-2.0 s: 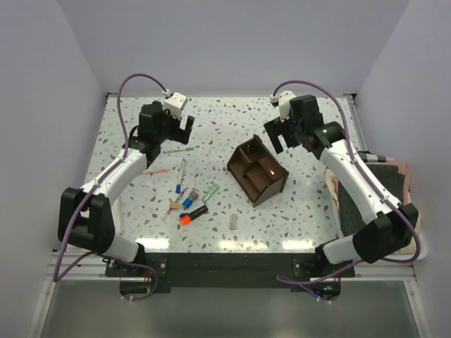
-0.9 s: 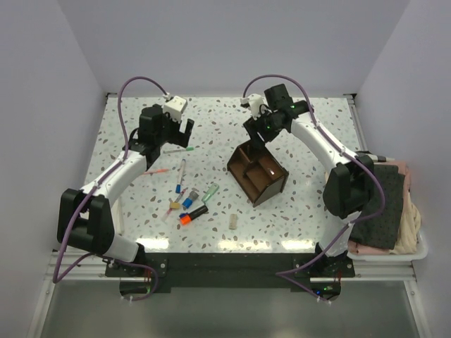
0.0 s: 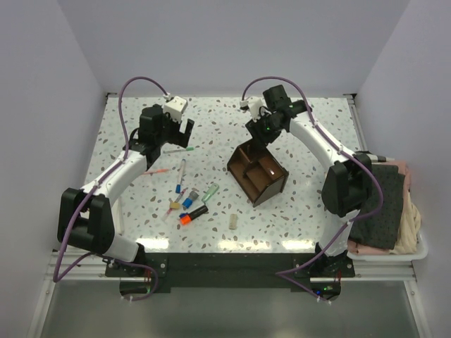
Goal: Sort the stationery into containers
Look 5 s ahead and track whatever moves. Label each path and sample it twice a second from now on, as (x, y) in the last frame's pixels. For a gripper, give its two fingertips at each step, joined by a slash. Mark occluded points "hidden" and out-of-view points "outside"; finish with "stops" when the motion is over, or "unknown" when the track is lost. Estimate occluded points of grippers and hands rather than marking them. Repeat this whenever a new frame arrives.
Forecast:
brown wooden desk organizer: (258, 170) (262, 163) (255, 138) (240, 128) (234, 122) stops
robot's left gripper: (168, 123)/(190, 133) (168, 123)/(190, 133) (160, 125)/(183, 134) (153, 126)/(176, 134) (153, 126)/(176, 135) (153, 127)/(176, 136) (162, 142)/(178, 149) (168, 162)/(181, 167) (154, 157)/(170, 163) (130, 156)/(149, 159) (130, 166)/(149, 170)
robot's right gripper: (256, 147)/(263, 141) (255, 136)/(256, 134) (240, 116)/(240, 114) (221, 104)/(221, 102) (217, 102)/(217, 100) (221, 105)/(226, 86) (230, 119)/(241, 103) (236, 144)/(244, 131) (234, 170)/(231, 156) (221, 187)/(211, 175) (198, 197)/(188, 185)

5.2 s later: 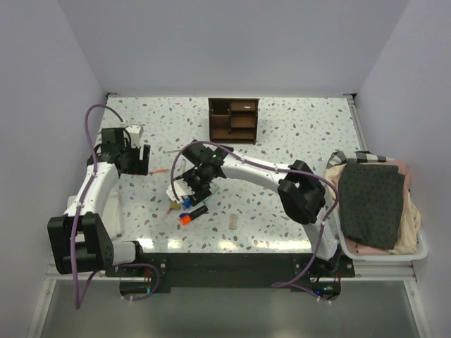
thin orange pen: (151, 172) (151, 172) (151, 172) (151, 173) (154, 159) (186, 101) (225, 94) (232, 90) (228, 91) (225, 105) (225, 105)
robot's left gripper: (127, 167)/(147, 169) (131, 170)/(146, 174) (145, 163)/(153, 168) (160, 166)/(165, 172) (164, 169)/(164, 169) (192, 81)/(192, 81) (233, 84)/(233, 84) (234, 79)/(235, 79) (230, 80)/(230, 80) (221, 90)/(227, 97) (189, 88)/(195, 100)
robot's right gripper: (194, 200)/(184, 188) (186, 195)/(177, 183) (188, 187)/(183, 174) (204, 135)/(208, 122) (208, 131)/(213, 118) (243, 102)/(253, 90) (246, 106)/(257, 96) (248, 107)/(259, 97) (247, 111)/(258, 101) (245, 110)/(255, 101) (247, 117)/(257, 107)

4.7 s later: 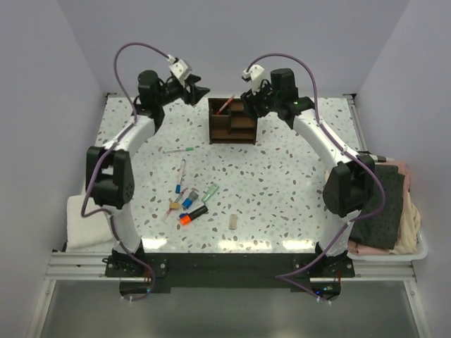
white pen with green cap: (178, 150) (178, 150) (178, 150) (178, 150) (178, 150) (178, 150) (188, 130) (213, 96) (224, 93) (225, 99) (223, 106)
robot's left gripper: (202, 78)/(211, 89) (190, 125)/(193, 136) (185, 140)/(187, 151) (185, 143)/(187, 150) (186, 148)/(186, 152) (186, 149)/(186, 151) (193, 129)/(194, 131) (216, 88)/(217, 91) (226, 88)/(227, 89) (228, 91)/(229, 93) (224, 89)/(229, 98)
robot's right gripper: (245, 111)/(255, 102) (248, 119)/(258, 109) (249, 130)/(258, 120) (249, 129)/(259, 119) (249, 129)/(259, 119) (250, 132)/(259, 122) (251, 131)/(260, 121) (252, 130)/(261, 120) (252, 130)/(264, 117) stops

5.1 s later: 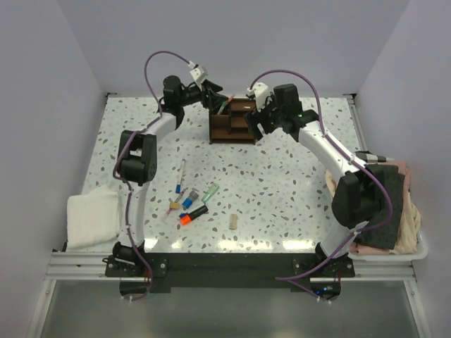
black highlighter with orange cap: (194, 215) (194, 215) (194, 215) (194, 215) (194, 215) (194, 215) (194, 215) (196, 217) (184, 169) (216, 86) (216, 87)
robot's left gripper: (223, 88)/(228, 97) (187, 105)/(196, 118) (170, 166)/(176, 175) (143, 150)/(157, 154) (132, 142)/(148, 145) (133, 144)/(149, 147) (133, 144)/(149, 147) (132, 142)/(148, 146) (129, 124)/(146, 129) (142, 125)/(156, 131) (144, 120)/(157, 125)
robot's right gripper: (250, 131)/(264, 118) (248, 131)/(261, 118) (237, 151)/(243, 135) (203, 200)/(198, 187) (194, 225)/(186, 214) (189, 227)/(182, 217) (188, 226)/(183, 218) (190, 225)/(188, 221) (178, 179)/(176, 174) (209, 80)/(213, 76) (206, 87)/(210, 85)

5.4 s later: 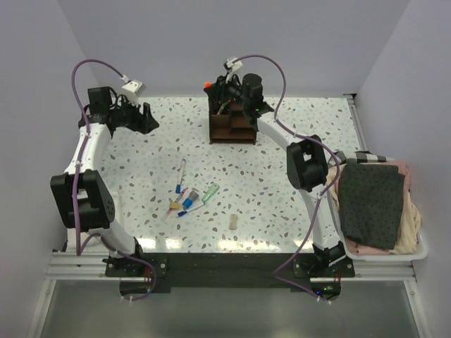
black highlighter with orange cap: (214, 94) (215, 104) (218, 113) stops
white pen with dark blue cap: (191, 209) (191, 209) (191, 209) (191, 209) (191, 209) (191, 209) (191, 209) (191, 209) (172, 160) (220, 88) (221, 93)
robot's left gripper: (146, 118)/(159, 124) (149, 115)/(162, 122) (170, 132)/(180, 145) (183, 175)/(187, 187) (149, 155)/(160, 163) (137, 149)/(152, 154) (137, 146)/(151, 152) (137, 148)/(152, 154) (135, 128)/(150, 135) (164, 129)/(176, 138) (164, 132)/(176, 142)
robot's right gripper: (205, 89)/(209, 86) (206, 99)/(214, 93) (218, 86)/(228, 78) (231, 138)/(238, 127) (200, 193)/(196, 181) (186, 214)/(182, 206) (184, 219)/(180, 212) (180, 216)/(179, 215) (158, 158)/(158, 157) (211, 82)/(212, 81) (218, 84)/(218, 83)

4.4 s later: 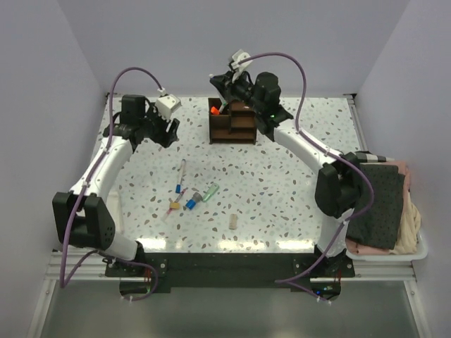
white pen with dark blue cap: (219, 87) (221, 92) (221, 98) (220, 105) stops
robot's left gripper: (164, 128)/(177, 138) (164, 131)/(176, 140) (166, 134)/(178, 143) (167, 130)/(179, 139) (166, 141)/(178, 150) (148, 150)/(163, 156) (113, 161)/(129, 161) (111, 163)/(128, 164) (114, 163)/(130, 164) (122, 165)/(137, 165) (125, 165)/(139, 166)
robot's right gripper: (212, 79)/(213, 78) (218, 82)/(218, 82) (217, 91)/(217, 91) (218, 96)/(225, 92) (215, 109)/(221, 96) (198, 170)/(194, 157) (186, 185)/(177, 175) (178, 181)/(169, 174) (188, 186)/(178, 180) (185, 182)/(170, 175) (185, 180)/(175, 177)

